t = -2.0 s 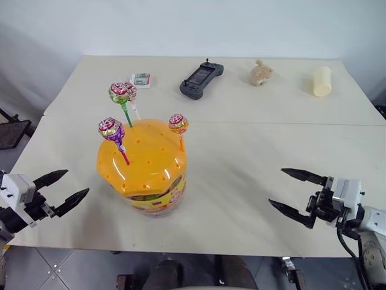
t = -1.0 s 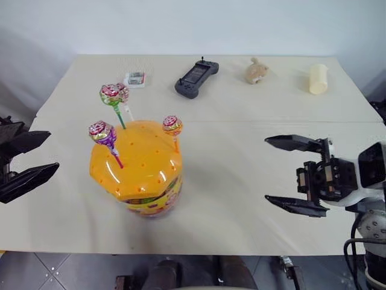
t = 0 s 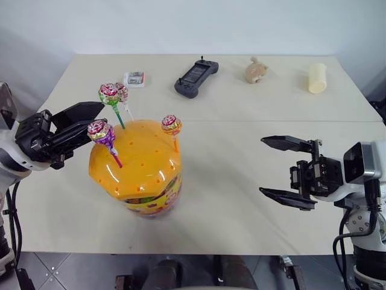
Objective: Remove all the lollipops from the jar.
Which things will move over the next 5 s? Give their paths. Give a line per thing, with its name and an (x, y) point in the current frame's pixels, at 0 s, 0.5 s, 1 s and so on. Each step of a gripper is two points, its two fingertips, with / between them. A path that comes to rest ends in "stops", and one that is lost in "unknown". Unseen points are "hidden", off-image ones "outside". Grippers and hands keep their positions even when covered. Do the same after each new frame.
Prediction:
green lollipop: (111, 101) (104, 95) (95, 86) (43, 132) (47, 199) (51, 194) (51, 195) (46, 200) (41, 204) (41, 204) (45, 200)
pink and white lollipop: (122, 98) (122, 98) (121, 98) (111, 100) (122, 98) (121, 98) (122, 98) (89, 106) (57, 115) (42, 164) (56, 188)
purple lollipop: (104, 138) (103, 140) (101, 141) (93, 143) (106, 139) (104, 139) (108, 137) (99, 140) (89, 143) (91, 143) (99, 140)
orange lollipop: (172, 129) (173, 130) (173, 130) (163, 131) (173, 130) (172, 130) (176, 128) (170, 129) (163, 130) (164, 131) (170, 130)
left gripper: (105, 105)/(107, 120) (110, 101)/(113, 111) (113, 96)/(115, 100) (57, 138)/(59, 140) (49, 202)/(53, 204) (40, 179)/(55, 185) (70, 108)/(82, 126) (63, 116)/(70, 127) (55, 123)/(58, 128) (45, 155)/(47, 160) (49, 144)/(51, 158)
right gripper: (261, 140)/(259, 188) (266, 131)/(263, 185) (273, 119)/(270, 181) (267, 124)/(267, 183) (257, 140)/(261, 195) (267, 132)/(267, 185) (287, 103)/(280, 158) (282, 107)/(275, 162) (277, 110)/(271, 166) (270, 117)/(267, 172) (275, 113)/(271, 171)

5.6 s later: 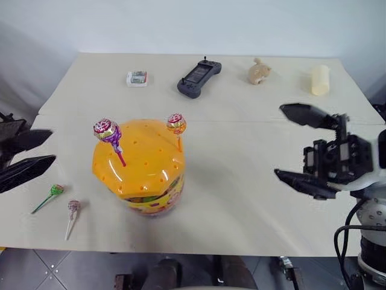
green lollipop: (50, 196) (47, 200) (45, 202) (48, 198) (48, 200) (45, 207) stops
pink and white lollipop: (72, 216) (69, 219) (68, 221) (71, 218) (70, 218) (65, 222) stops
purple lollipop: (109, 137) (103, 138) (100, 137) (56, 146) (40, 163) (59, 172) stops
orange lollipop: (177, 128) (172, 130) (169, 129) (174, 129) (174, 129) (167, 130) (163, 130) (185, 134) (243, 142) (302, 150) (312, 149)
left gripper: (53, 132)/(56, 156) (97, 140)/(95, 160) (122, 153)/(122, 158) (74, 156)/(75, 159) (48, 169)/(50, 171) (50, 162)/(57, 172) (46, 141)/(55, 167) (61, 145)/(64, 178) (66, 150)/(66, 188) (71, 155)/(67, 198) (58, 149)/(61, 183)
right gripper: (280, 107)/(274, 170) (280, 111)/(277, 175) (270, 132)/(272, 195) (264, 133)/(267, 191) (255, 139)/(259, 190) (236, 134)/(240, 180) (194, 125)/(197, 167) (190, 128)/(188, 160) (246, 143)/(244, 160) (301, 158)/(300, 161) (302, 163)/(291, 182)

